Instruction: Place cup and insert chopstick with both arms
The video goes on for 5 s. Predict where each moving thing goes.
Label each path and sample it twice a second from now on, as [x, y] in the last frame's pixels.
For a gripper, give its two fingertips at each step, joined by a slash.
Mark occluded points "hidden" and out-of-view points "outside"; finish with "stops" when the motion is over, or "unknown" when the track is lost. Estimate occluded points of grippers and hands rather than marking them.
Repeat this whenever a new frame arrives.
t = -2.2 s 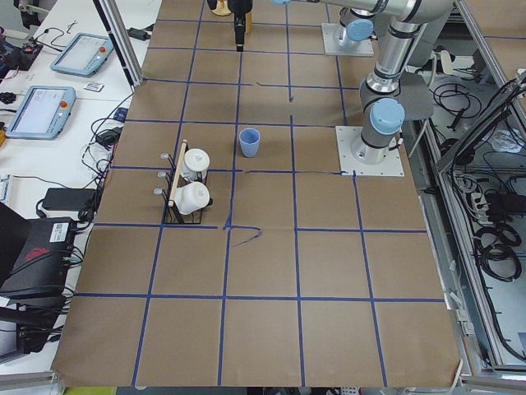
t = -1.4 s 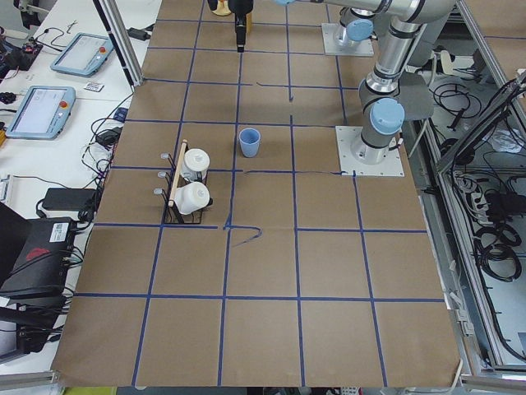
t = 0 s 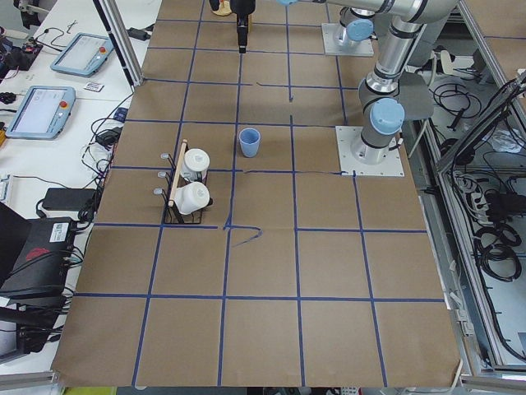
light blue cup: [249, 142] [249, 142] [249, 142] [249, 142] [249, 141] [248, 140] [254, 125] [267, 90] [274, 74] stops
robot's left gripper: [243, 54]/[242, 36] [243, 58]/[243, 41] [245, 85]/[247, 68] [247, 126]/[250, 110] [250, 137]/[253, 122] [252, 134]/[253, 132] [251, 122]/[251, 121] [262, 80]/[262, 79] [278, 64]/[278, 64] [276, 68]/[276, 67] [272, 67]/[272, 58]

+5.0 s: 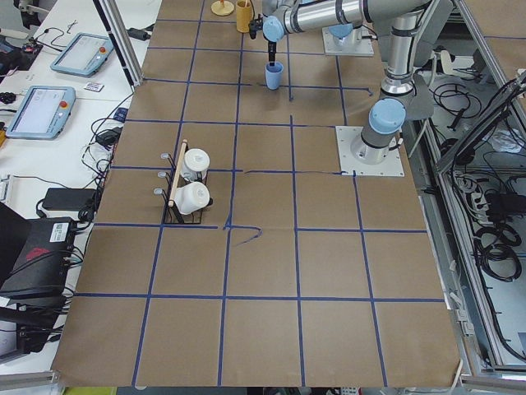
pink chopstick: hidden hidden hidden hidden [271, 12] [273, 26] [276, 43] [279, 50] [282, 56] [284, 61] [284, 64]
robot's left gripper: [272, 67]/[272, 58] [250, 53]/[252, 39] [238, 51]/[238, 35] [239, 55]/[238, 38] [242, 57]/[240, 40] stops
robot's right gripper: outside outside outside outside outside [290, 10]/[290, 9] [289, 27]/[289, 26] [291, 34]/[291, 32] [294, 38]/[294, 37] [295, 43]/[295, 42] [292, 46]/[293, 43]

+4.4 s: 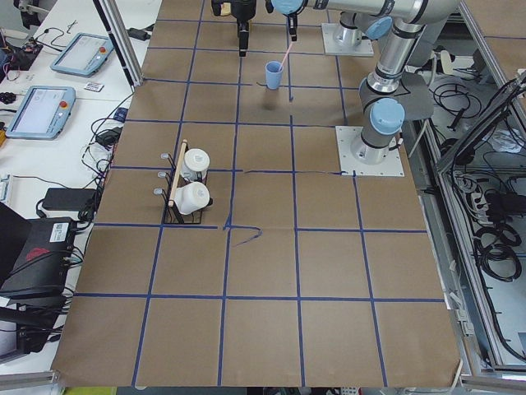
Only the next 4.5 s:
robot's right gripper: [295, 43]/[295, 42] [293, 46]/[293, 43] [285, 44]/[285, 38] [267, 29]/[264, 17] [251, 0]/outside outside outside outside outside outside

